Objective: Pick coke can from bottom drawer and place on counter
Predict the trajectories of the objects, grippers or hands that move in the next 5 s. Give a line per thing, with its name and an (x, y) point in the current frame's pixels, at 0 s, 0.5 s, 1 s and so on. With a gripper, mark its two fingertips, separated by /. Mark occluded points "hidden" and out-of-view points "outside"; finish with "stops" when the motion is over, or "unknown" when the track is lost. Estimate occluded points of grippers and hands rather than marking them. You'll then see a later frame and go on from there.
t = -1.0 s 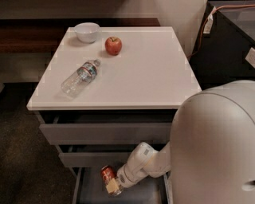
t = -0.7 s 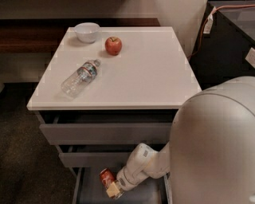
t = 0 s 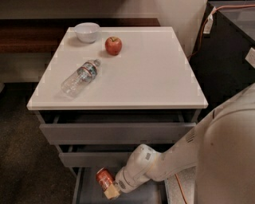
red coke can: (108, 184) (105, 182) (106, 177) (116, 160) (126, 143) (126, 138) (126, 127) (129, 112) (132, 96) (139, 82) (146, 72)
robot gripper: (105, 196)/(114, 187) (104, 196)/(113, 187) (106, 192)/(114, 182) (116, 176)/(125, 165) (126, 158)/(135, 147) (126, 153)/(135, 142) (126, 142)/(136, 131) (129, 126)/(140, 114) (133, 109)/(144, 98) (138, 94)/(150, 83) (145, 82)/(157, 71)

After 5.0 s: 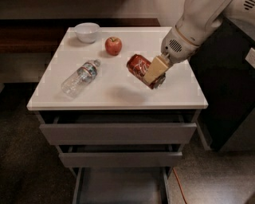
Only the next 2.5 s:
robot gripper: (145, 82)/(157, 71) (145, 80)/(157, 71) (145, 79)/(157, 71) (144, 79)/(156, 71) (141, 82)/(153, 73) (134, 80)/(159, 71)

